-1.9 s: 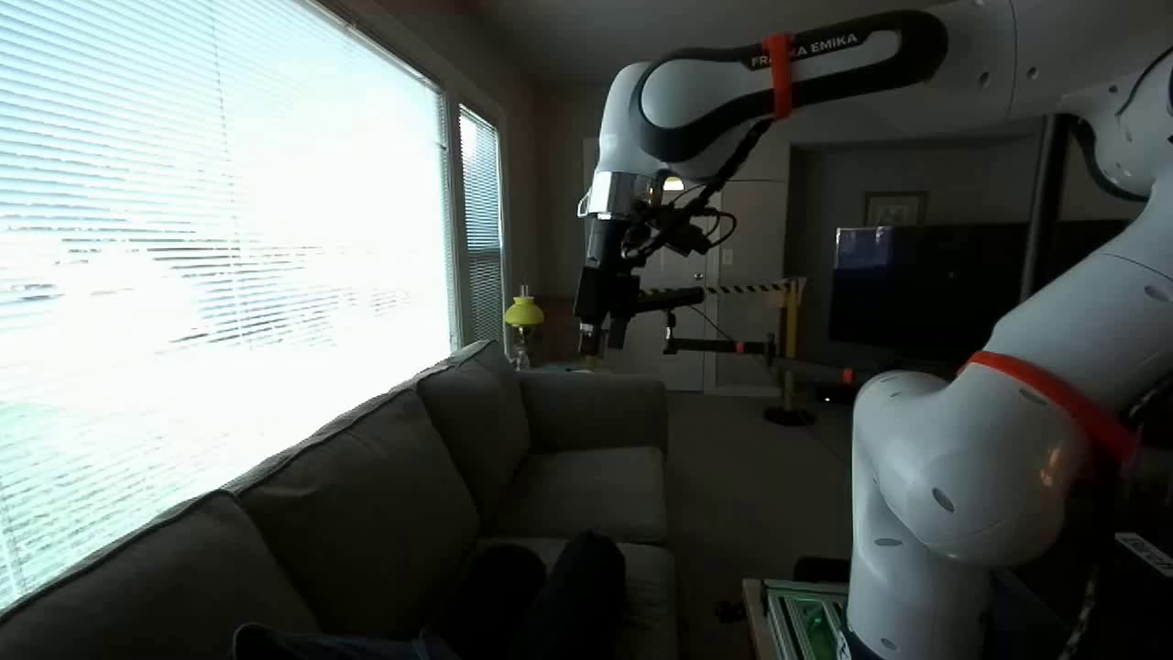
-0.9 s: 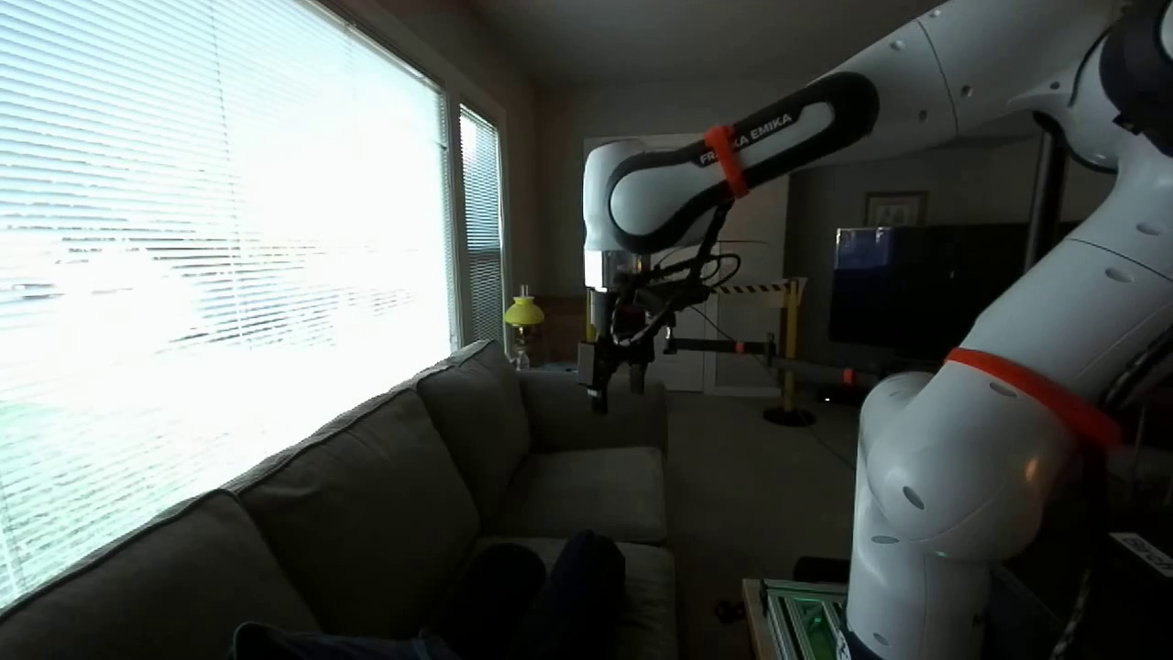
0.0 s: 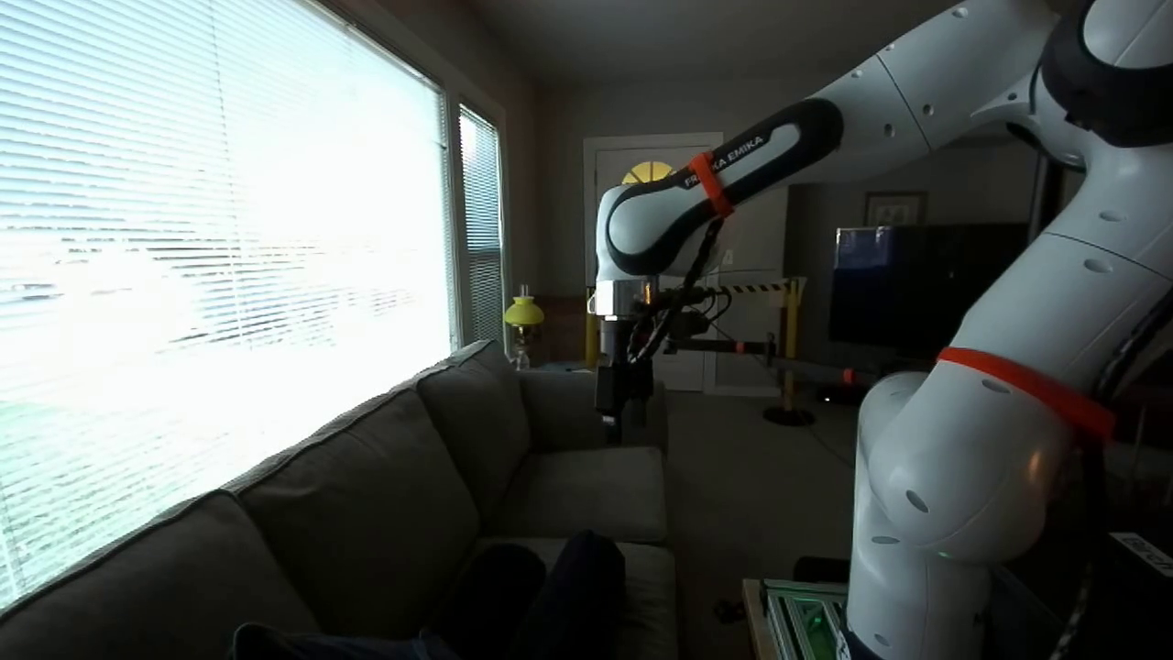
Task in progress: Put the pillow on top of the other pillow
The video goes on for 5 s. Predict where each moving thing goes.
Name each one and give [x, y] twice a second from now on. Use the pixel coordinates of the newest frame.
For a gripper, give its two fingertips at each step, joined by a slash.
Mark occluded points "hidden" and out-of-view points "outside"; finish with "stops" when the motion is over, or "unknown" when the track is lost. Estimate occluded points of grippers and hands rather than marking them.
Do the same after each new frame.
gripper: [638, 427]/[616, 442] [631, 422]/[602, 444] [633, 459]/[602, 480] [640, 477]/[611, 496] [640, 475]/[609, 494] [646, 510]/[611, 529] [626, 519]/[590, 537] [617, 524]/[582, 542] [626, 529]/[587, 544] [617, 549]/[577, 563] [623, 565]/[585, 582]

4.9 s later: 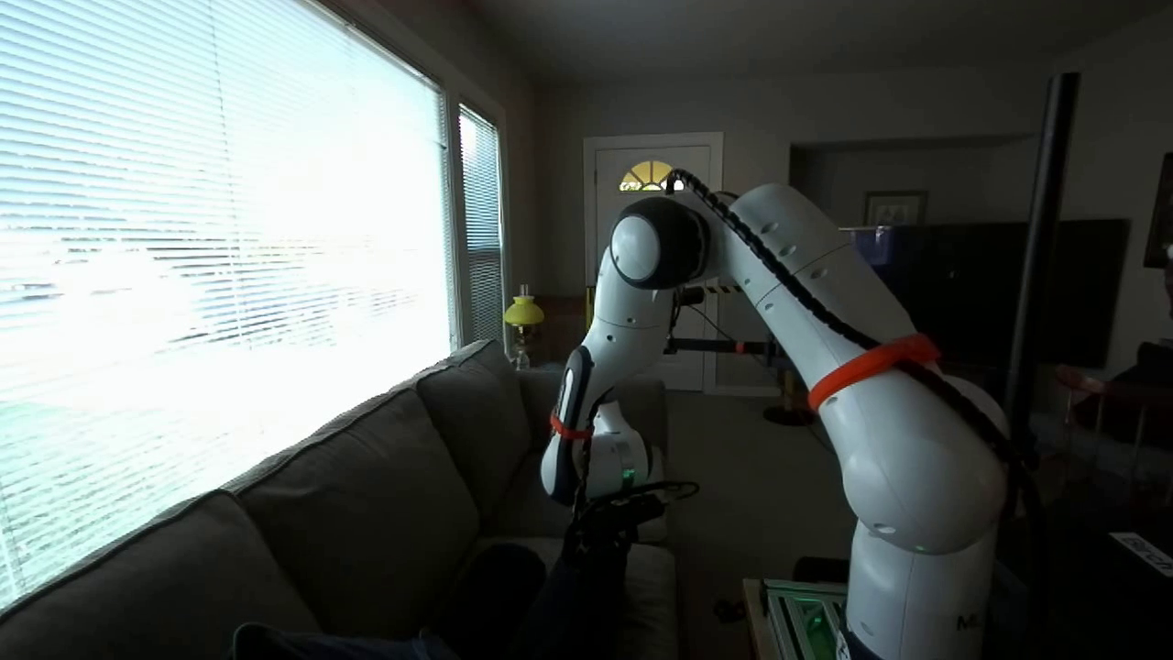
dark navy pillow: [568, 610] [568, 610] [568, 610] [568, 610] [568, 610] [568, 610] [569, 612] [573, 614] [567, 607] [540, 591] [513, 577]
gripper: [621, 563]/[584, 580] [625, 573]/[587, 589] [624, 574]/[586, 590] [611, 582]/[573, 597] [593, 594]/[554, 607] [586, 605]/[557, 614] [577, 609]/[567, 611] [585, 604]/[579, 605] [586, 588]/[580, 590] [560, 561]/[554, 562] [532, 544]/[526, 545]

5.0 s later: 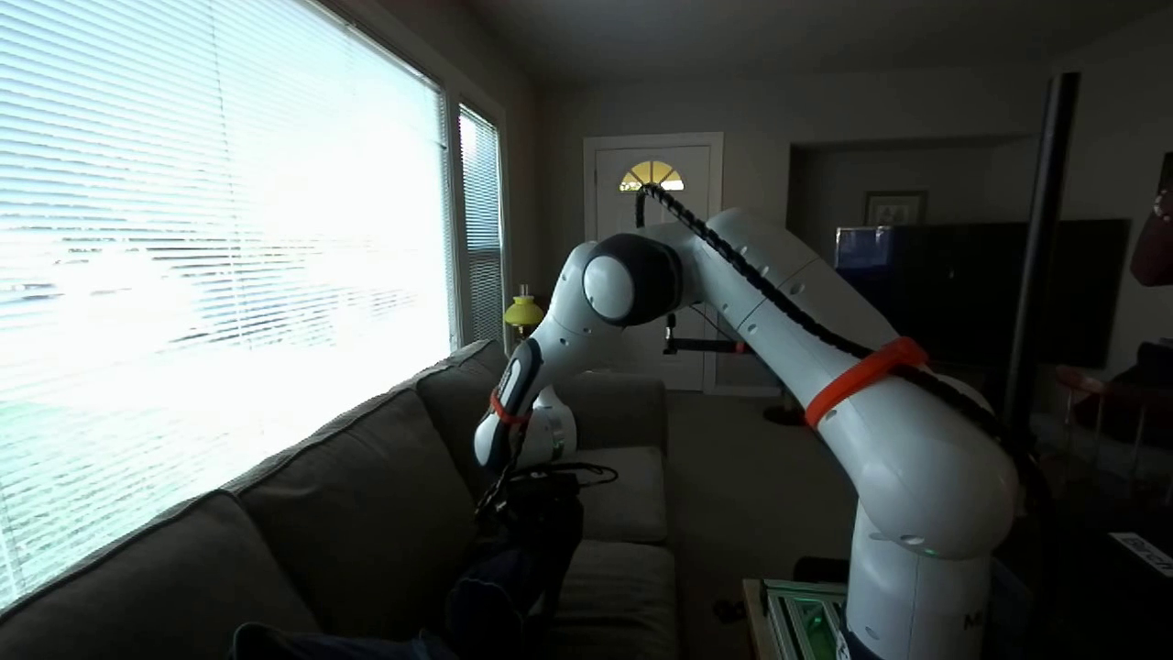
dark navy pillow: [513, 577] [487, 571] [472, 561] [458, 551] [444, 553] [436, 566] [436, 579] stops
gripper: [532, 544]/[526, 545] [509, 530]/[503, 531] [496, 514]/[489, 515] [483, 493]/[477, 493] [468, 504]/[461, 505] [464, 526]/[458, 526] [466, 542]/[458, 542] [472, 526]/[439, 527] [480, 512]/[437, 513] [497, 499]/[456, 509] [519, 480]/[488, 494]

